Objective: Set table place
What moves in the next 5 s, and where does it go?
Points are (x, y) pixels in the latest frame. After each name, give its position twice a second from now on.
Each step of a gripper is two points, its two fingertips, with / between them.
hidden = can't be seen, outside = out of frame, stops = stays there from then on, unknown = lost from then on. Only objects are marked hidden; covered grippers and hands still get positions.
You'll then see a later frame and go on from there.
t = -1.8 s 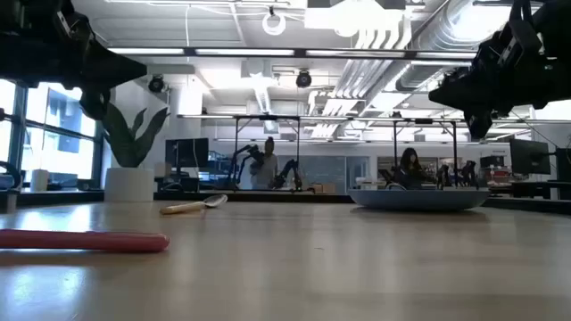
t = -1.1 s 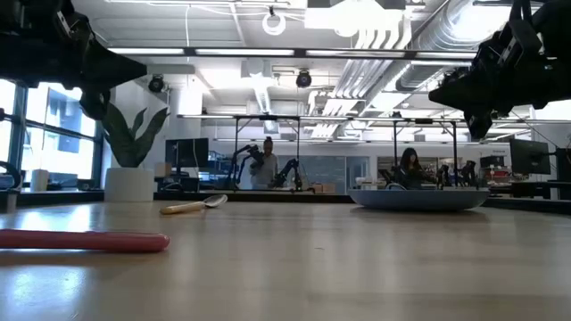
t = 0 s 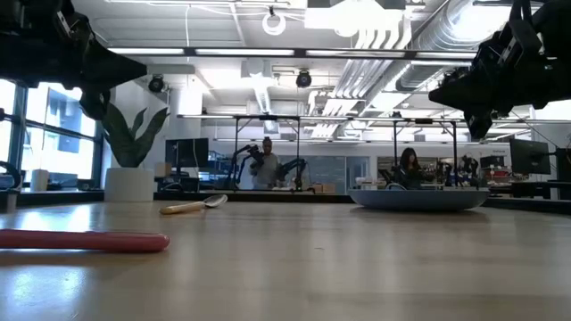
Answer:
blue-grey plate: (418, 199) (418, 199) (418, 199) (418, 199) (418, 199) (418, 199) (418, 199) (418, 199) (414, 198) (386, 163) (352, 104)
robot's right gripper: (428, 99)/(428, 99) (428, 98)/(428, 98) (428, 98)/(428, 98) (424, 94)/(424, 94) (464, 106)/(465, 106) (472, 145)/(486, 145) (466, 180)/(486, 182) (466, 199)/(485, 200) (470, 205)/(472, 205) (439, 166)/(439, 166) (395, 85)/(395, 85)

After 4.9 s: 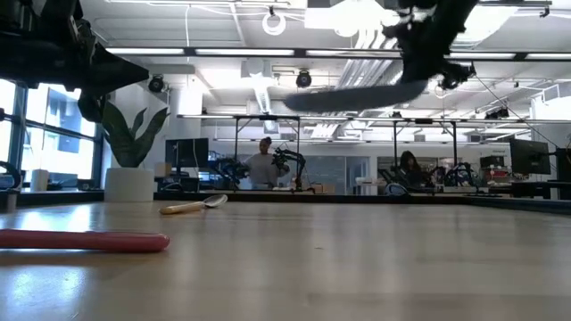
blue-grey plate: (355, 97) (340, 129) (325, 161) (310, 193) (305, 199) (313, 200) (328, 198) (327, 204) stops
robot's left gripper: (150, 72)/(150, 72) (150, 72)/(150, 72) (150, 70)/(150, 70) (149, 70)/(149, 70) (149, 70)/(149, 70) (149, 70)/(149, 70) (149, 70)/(149, 70) (150, 70)/(149, 70) (153, 82)/(153, 82) (154, 88)/(154, 88) (154, 88)/(154, 88)
robot's right gripper: (400, 95)/(400, 95) (401, 85)/(401, 85) (379, 154)/(379, 154) (361, 182)/(361, 182) (362, 209)/(362, 209) (383, 209)/(383, 209) (384, 211)/(391, 212) (372, 174)/(386, 180) (407, 119)/(419, 129) (543, 27)/(543, 49) outside

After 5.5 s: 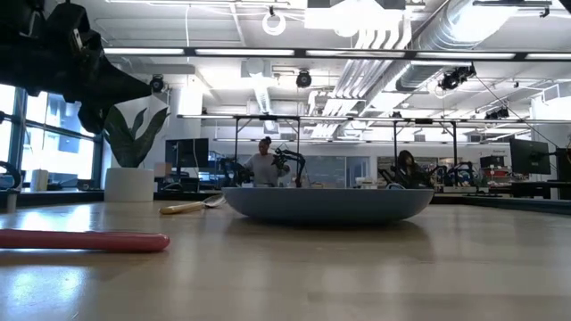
pale green bowl: hidden hidden hidden (507, 43) (455, 62) (369, 93) (320, 127) (325, 167) (318, 172) stops
robot's left gripper: (154, 89)/(154, 89) (154, 89)/(154, 88) (154, 89)/(154, 89) (154, 89)/(154, 89) (154, 89)/(154, 89) (154, 89)/(154, 89) (154, 88)/(154, 88) (154, 88)/(154, 88) (149, 58)/(149, 58) (172, 43)/(172, 43) (164, 90)/(155, 84)
robot's right gripper: outside outside outside outside (426, 24)/(426, 24) (343, 72)/(343, 72) (335, 155)/(335, 155) (331, 174)/(331, 174) (328, 150)/(329, 153) (334, 76)/(336, 81) (381, 43)/(382, 47)

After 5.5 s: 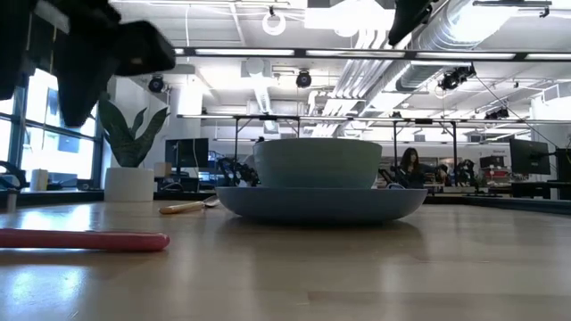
red-handled utensil: (36, 239) (36, 239) (35, 239) (35, 239) (38, 237) (39, 236) (39, 236) (68, 205) (116, 154) (164, 102) (175, 84)
robot's left gripper: (128, 131)/(92, 115) (32, 179)/outside (22, 228)/outside (24, 248)/(1, 251) (28, 248)/(27, 248) (28, 248)/(28, 248) (39, 246)/(18, 251) (64, 243)/(62, 243) (104, 196)/(104, 196) (165, 115)/(165, 115) (178, 84)/(178, 84)
robot's right gripper: (393, 41)/(393, 45) (394, 42)/(394, 46) (394, 42)/(394, 46) (394, 42)/(394, 46) (394, 42)/(394, 46) (394, 41)/(394, 46) (393, 41)/(393, 46) (392, 41)/(392, 45) (388, 38)/(388, 43) (363, 32)/(361, 39) outside/(334, 16)

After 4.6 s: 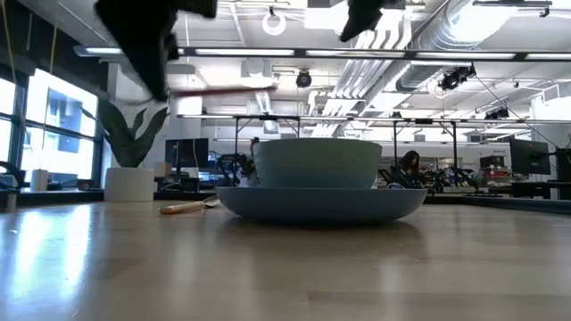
red-handled utensil: (174, 92) (176, 83) (177, 73) (179, 68) (180, 67) (178, 65) stops
robot's left gripper: (182, 96)/(182, 96) (180, 84)/(180, 84) (190, 76)/(190, 76) (191, 77)/(191, 77) (192, 76)/(192, 76) (190, 75)/(190, 75) (192, 75)/(192, 75) (196, 76)/(196, 76) stops
robot's right gripper: (347, 34)/(344, 41) (336, 5)/(332, 22) (293, 24)/(289, 42) (279, 18)/(274, 38) (272, 18)/(268, 39) (265, 41)/(261, 60) (272, 51)/(268, 72) (277, 30)/(272, 51) (264, 46)/(263, 50) (260, 55)/(260, 56) (258, 57)/(258, 57)

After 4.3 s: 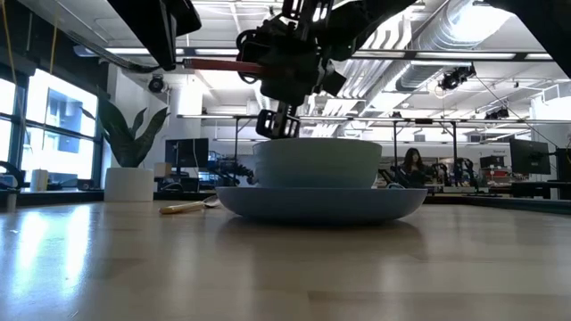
red-handled utensil: (176, 62) (176, 62) (177, 63) (181, 51) (210, 43) (317, 69) (363, 100) (409, 131) (446, 159) (448, 173) (451, 187)
robot's left gripper: (196, 72)/(196, 72) (197, 73)/(197, 72) (197, 73)/(197, 73) (219, 37)/(216, 31) (181, 29)/(185, 27) (193, 23)/(197, 21) (203, 16)/(209, 16) (202, 0)/outside stops
robot's right gripper: (261, 54)/(261, 55) (259, 57)/(259, 57) (259, 55)/(259, 55) (260, 47)/(260, 47) (259, 56)/(259, 56) (370, 37)/(370, 37) outside (467, 84)/(467, 84) (458, 156)/(458, 156) (467, 198)/(467, 198) (468, 215)/(468, 215)

